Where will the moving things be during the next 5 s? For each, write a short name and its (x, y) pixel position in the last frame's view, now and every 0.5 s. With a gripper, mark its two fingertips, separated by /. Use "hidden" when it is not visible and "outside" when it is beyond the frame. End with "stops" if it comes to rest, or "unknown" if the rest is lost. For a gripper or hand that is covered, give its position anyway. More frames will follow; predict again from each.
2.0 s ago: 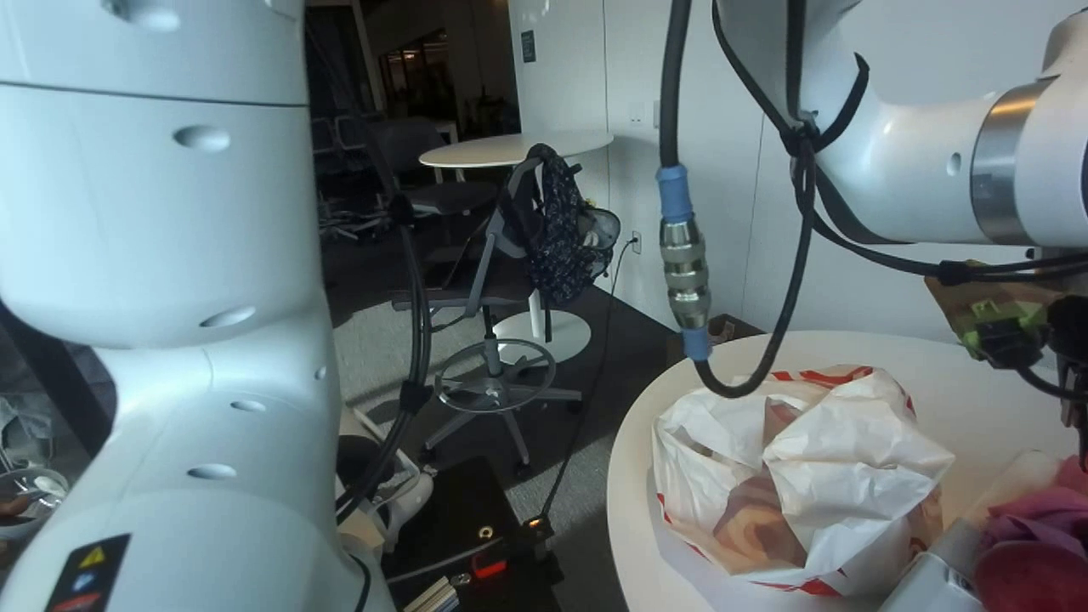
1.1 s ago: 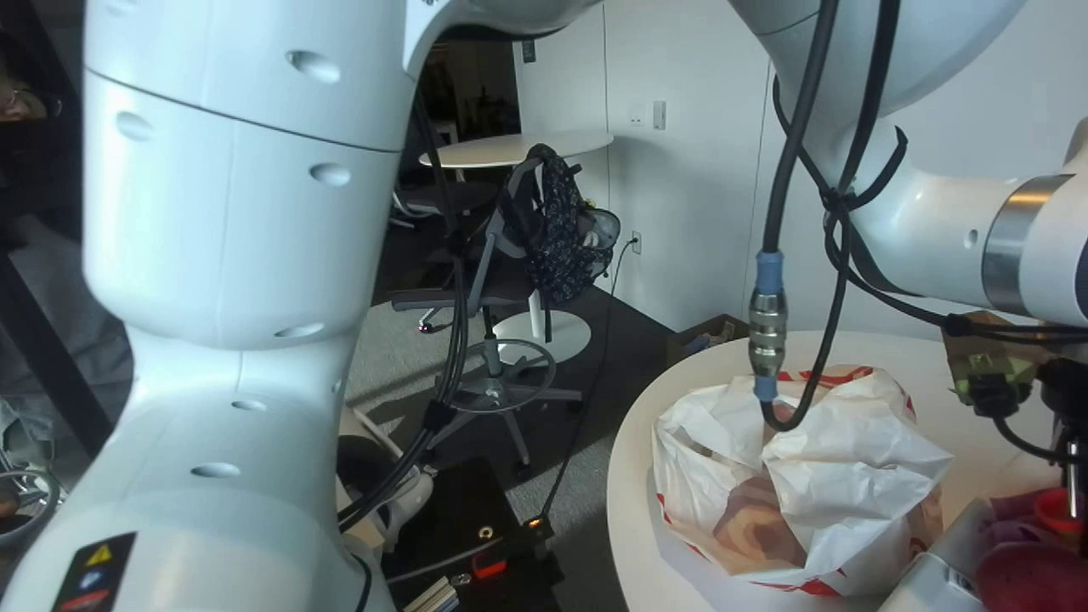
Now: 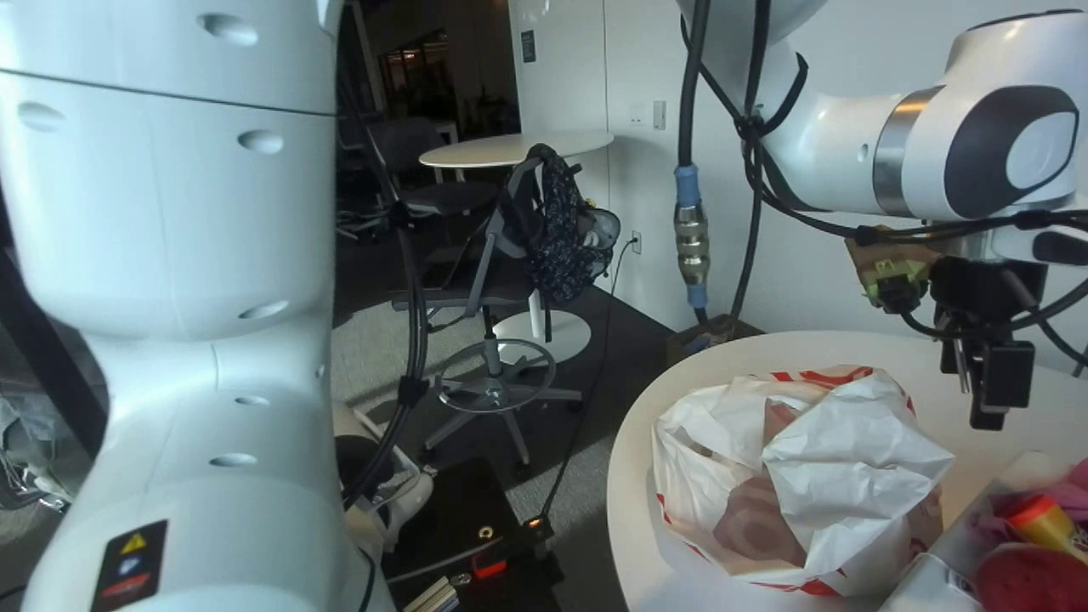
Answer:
white and red plastic bag: (799, 483) (799, 483) (799, 483) (800, 483) (806, 485) (804, 484) (807, 482) (816, 480) stops
gripper: (988, 427)/(956, 375) (820, 408)/(787, 365) (724, 492)/(692, 446) (720, 512)/(688, 468) (784, 507)/(747, 464) (803, 534)/(768, 485) (771, 489)/(749, 445) (814, 484)/(791, 439) (834, 495)/(810, 449) (834, 494)/(815, 463) (815, 486)/(812, 482)

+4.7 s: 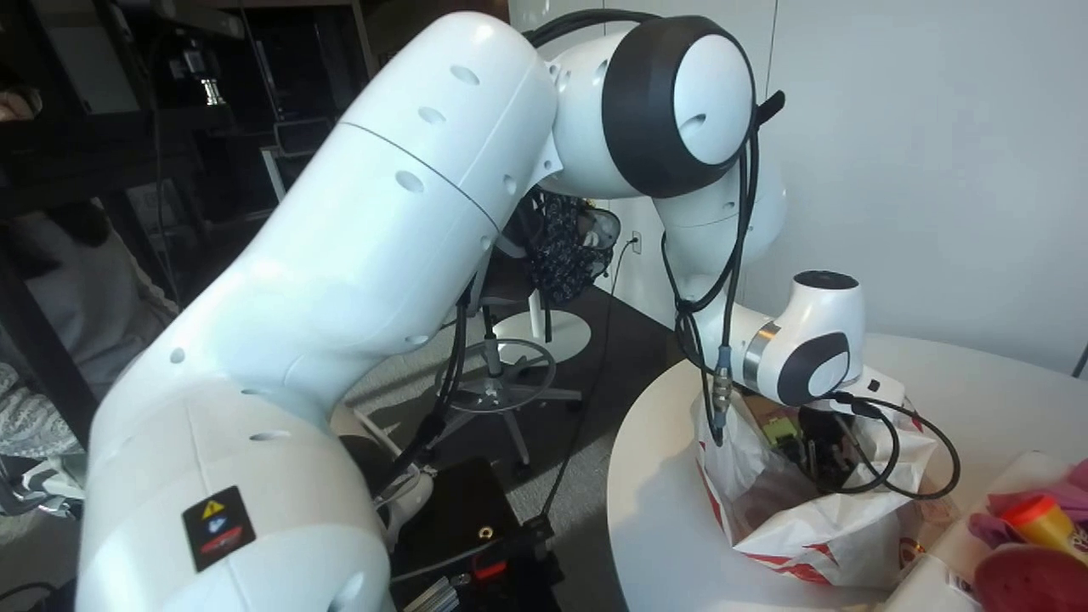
gripper: (824, 490)/(811, 472) (816, 488)/(813, 485) (824, 476)/(805, 451) (837, 474)/(807, 438) (853, 471)/(816, 440) (882, 485)/(839, 455) (890, 494)/(861, 473) (882, 475)/(879, 472) (874, 474)/(856, 462) (833, 456)/(802, 431) (835, 469)/(804, 441)

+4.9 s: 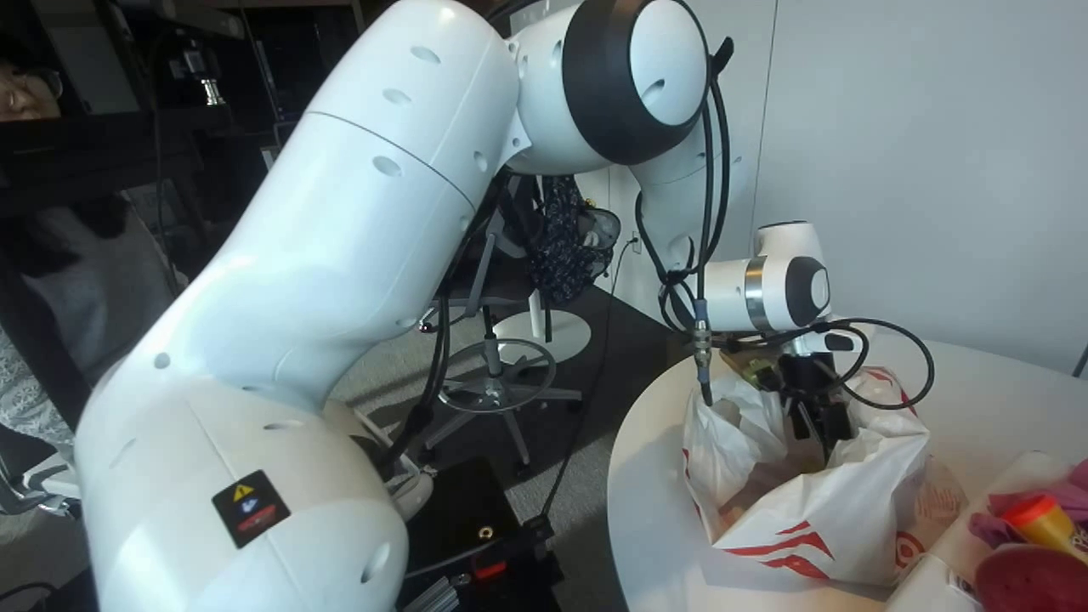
small tub with purple lid: hidden hidden hidden hidden hidden (787, 381) (890, 385) (1035, 403) hidden hidden hidden
gripper: (833, 465)/(802, 438) (831, 488)/(801, 457) (830, 497)/(800, 465) (829, 490)/(808, 469) (810, 478)/(789, 458) (765, 406)/(744, 393) (865, 389)/(847, 375) (1083, 447)/(1059, 421) outside outside outside/(1069, 421)

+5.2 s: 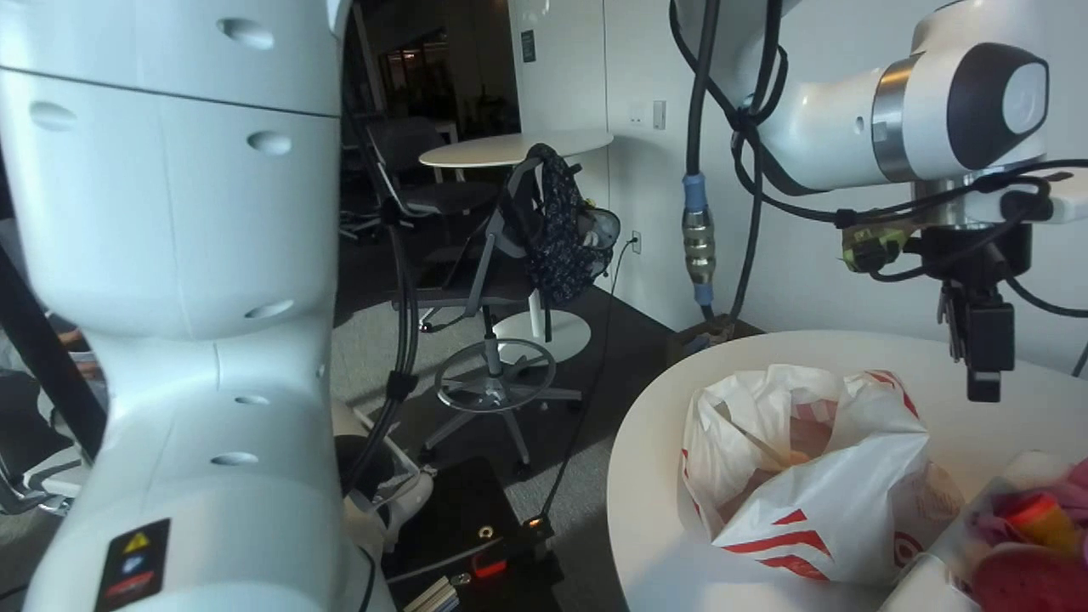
gripper: (985, 398)/(964, 358) (769, 379)/(761, 344) (753, 458)/(746, 420) (744, 501)/(740, 462) (782, 517)/(773, 479) (831, 513)/(826, 475) (841, 521)/(857, 484) (809, 500)/(836, 469) (794, 515)/(831, 488) (847, 514)/(880, 482) (856, 515)/(885, 481)

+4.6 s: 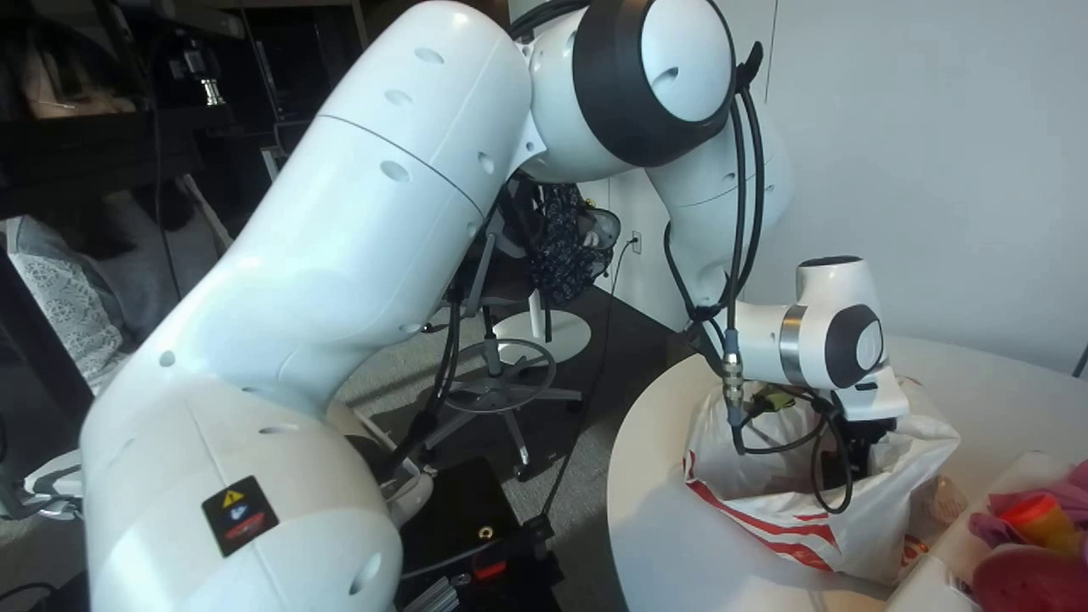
white and red plastic bag: (828, 481) (831, 481) (834, 481) (828, 469) (816, 448) (805, 428) (776, 427) (745, 428) stops
orange toy fruit: hidden hidden hidden hidden hidden (791, 348) (757, 389) (721, 432) (821, 444) (1022, 483) hidden
gripper: (853, 513)/(884, 480) (858, 518)/(886, 483) (876, 532)/(900, 502) (838, 496)/(857, 467) (783, 427)/(794, 405) (781, 360)/(797, 345) (736, 379)/(746, 368) (711, 439)/(716, 431) (811, 448)/(826, 440) (1015, 497)/(1043, 475) outside

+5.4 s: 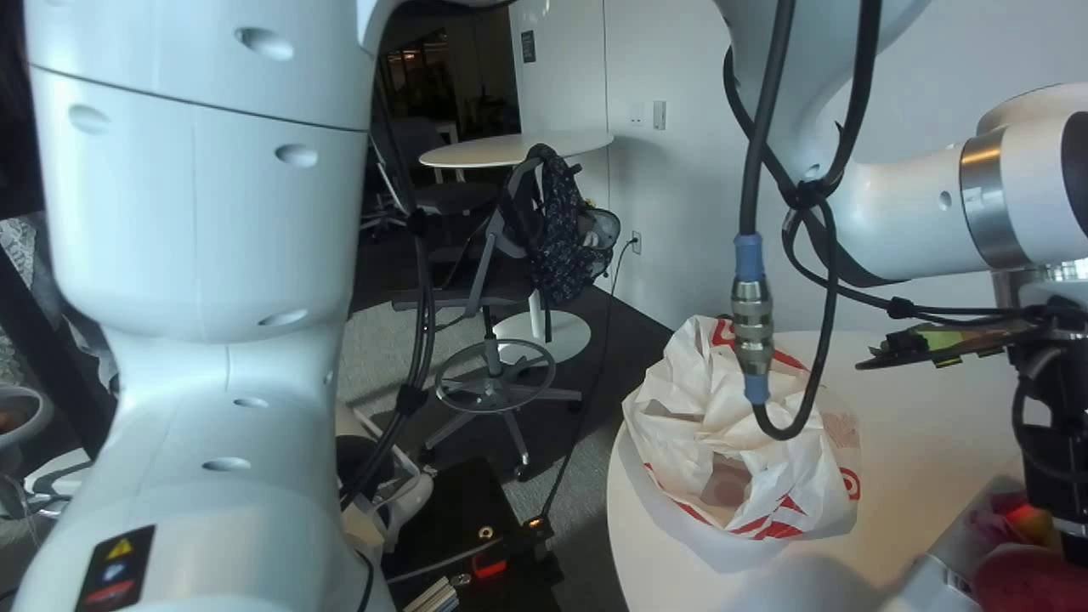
gripper: outside (986, 427)/(1025, 387) (788, 387)/(811, 355) (678, 424)/(692, 391) (670, 486)/(676, 452) (723, 494)/(729, 460) (748, 495)/(760, 463) (708, 479)/(724, 449) (693, 488)/(708, 459) (747, 507)/(760, 477) (765, 500)/(779, 470)

